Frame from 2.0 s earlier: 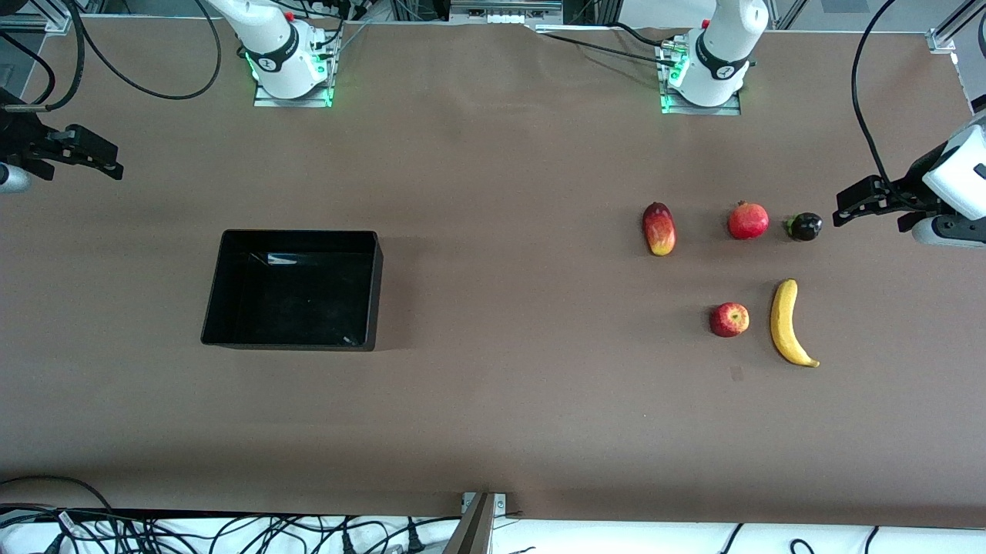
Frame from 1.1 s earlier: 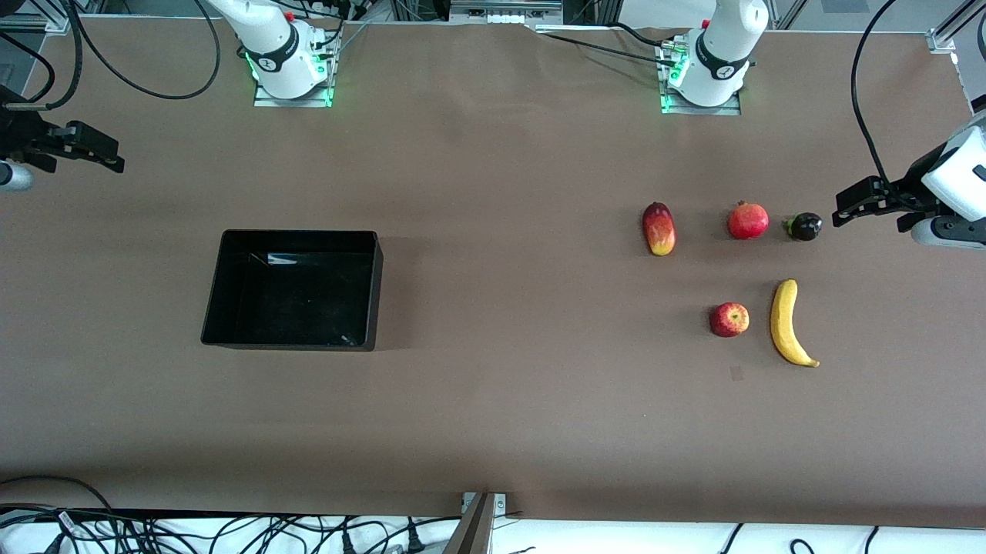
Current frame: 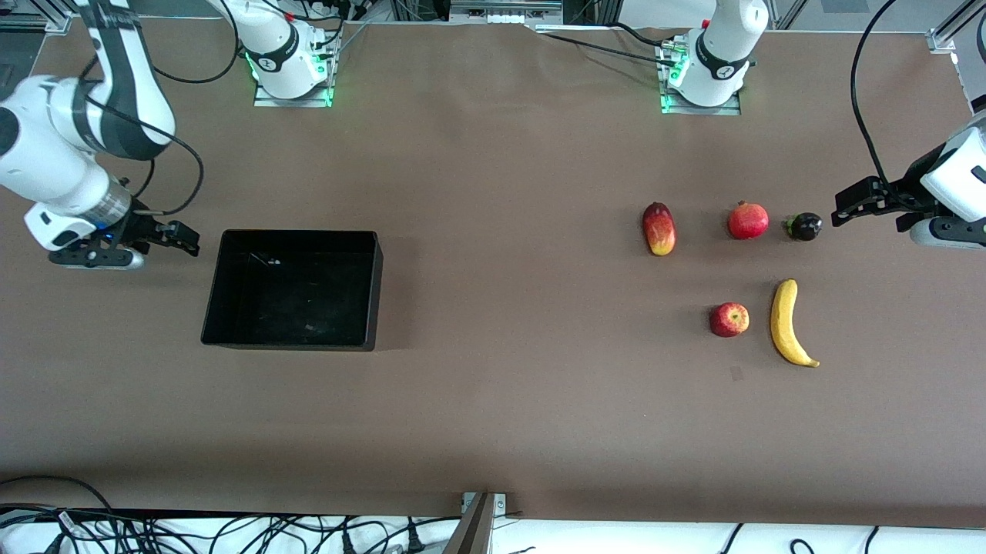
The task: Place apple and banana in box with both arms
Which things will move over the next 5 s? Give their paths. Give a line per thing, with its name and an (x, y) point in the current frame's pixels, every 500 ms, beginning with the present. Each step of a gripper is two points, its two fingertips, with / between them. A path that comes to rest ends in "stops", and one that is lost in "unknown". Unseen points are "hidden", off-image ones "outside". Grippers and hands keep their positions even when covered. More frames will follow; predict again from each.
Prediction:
black box: (293, 289) (293, 289) (293, 289) (298, 289) (307, 284) (405, 274) (492, 289) (564, 303) (584, 302) stops
robot's left gripper: (835, 222)/(894, 227) (834, 222)/(894, 227) (834, 222)/(894, 227) (834, 222)/(894, 227) (834, 222)/(894, 227) (834, 222)/(893, 227) (834, 223)/(893, 227) (829, 224)/(888, 229) (817, 244)/(873, 249) (805, 269)/(859, 273) (795, 294)/(847, 298)
robot's right gripper: (147, 250)/(193, 252) (185, 275)/(227, 277) (215, 289)/(235, 290) (226, 290)/(228, 290) (231, 289)/(233, 289) (307, 282)/(309, 282) (435, 281)/(437, 281) (483, 302)/(485, 302) (503, 301)/(506, 301) (500, 303)/(521, 300) (471, 303)/(519, 302)

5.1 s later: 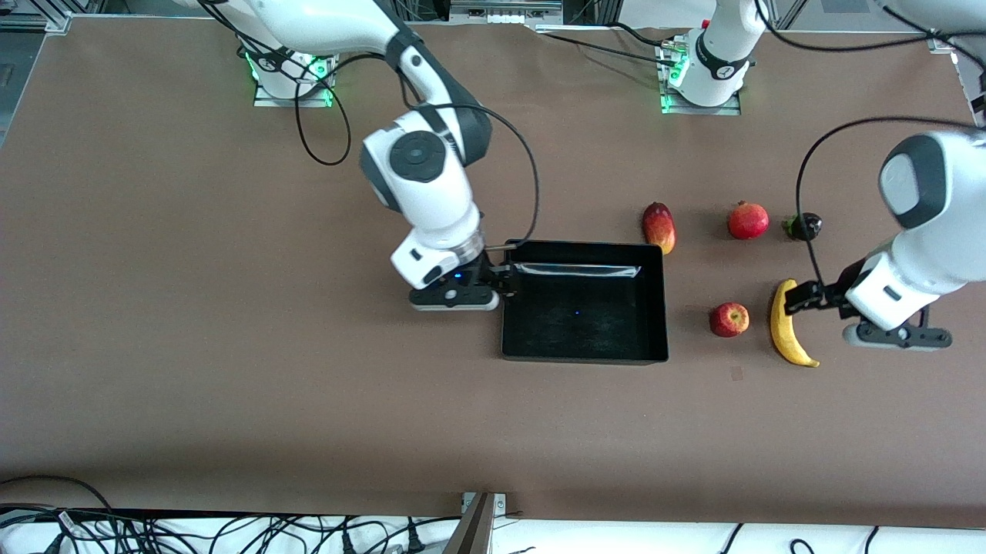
red-yellow apple: (729, 319) (729, 319) (729, 319) (729, 319) (728, 318) (719, 316) (662, 291) (609, 277) hidden hidden hidden
robot's left gripper: (787, 313)/(838, 316) (763, 348)/(809, 349) (721, 351)/(762, 347) (716, 338)/(756, 333) (708, 330)/(739, 325) (705, 328)/(732, 324) (641, 300)/(671, 294) (584, 286)/(612, 278) (562, 287)/(589, 281) (548, 281)/(575, 276) (546, 284)/(573, 279)
robot's right gripper: (455, 301)/(503, 301) (342, 295)/(396, 291) (169, 263)/(224, 256) (70, 223)/(125, 221) (48, 196)/(107, 196) (18, 189)/(81, 192) (54, 197)/(110, 196) (51, 189)/(107, 188) stops

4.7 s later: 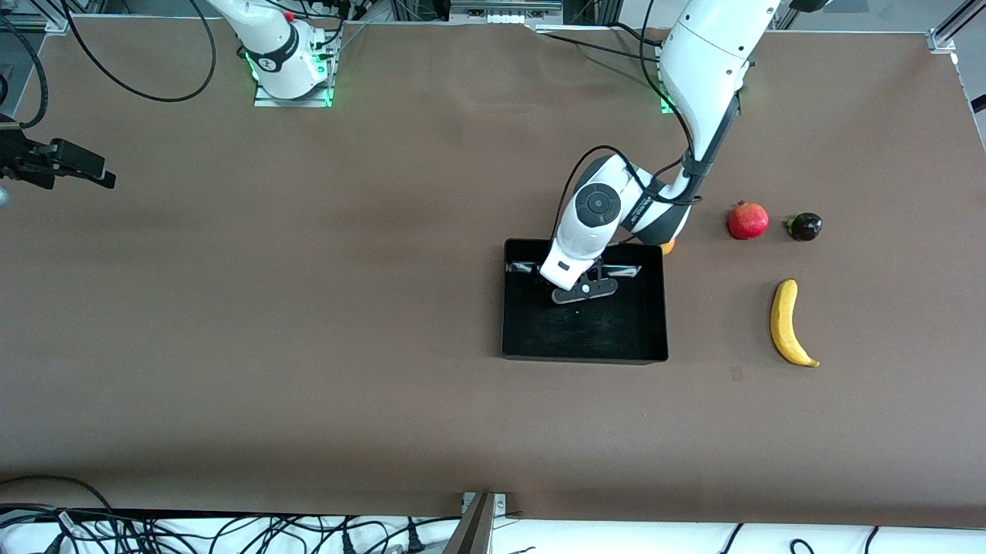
yellow banana: (789, 325) (789, 325) (789, 325) (789, 325) (789, 325) (789, 325) (789, 325) (789, 325) (791, 322) (765, 305) (697, 271)
robot's left gripper: (547, 282)/(574, 277) (546, 287)/(574, 281) (541, 294)/(579, 286) (555, 292)/(596, 281) (653, 306)/(698, 297) (753, 315)/(798, 315) (766, 332)/(809, 335) (759, 333)/(799, 336) (769, 332)/(786, 334) (767, 307)/(783, 308) (678, 284)/(695, 281)

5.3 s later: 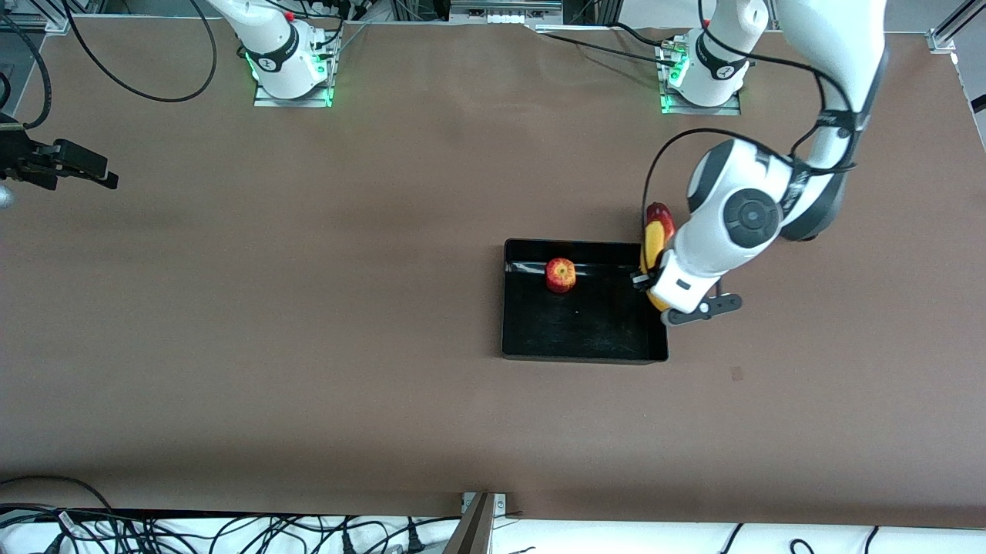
yellow banana: (658, 274) (614, 289) (612, 304) (612, 313) stops
robot's left gripper: (640, 288)/(656, 283) (600, 306)/(615, 302) (597, 321)/(611, 316) (596, 328)/(610, 323) (596, 327)/(609, 322) (596, 328)/(610, 323) (593, 330)/(618, 321) (589, 332)/(626, 318) (610, 306)/(654, 289) (695, 272)/(748, 258) (798, 218)/(858, 212)

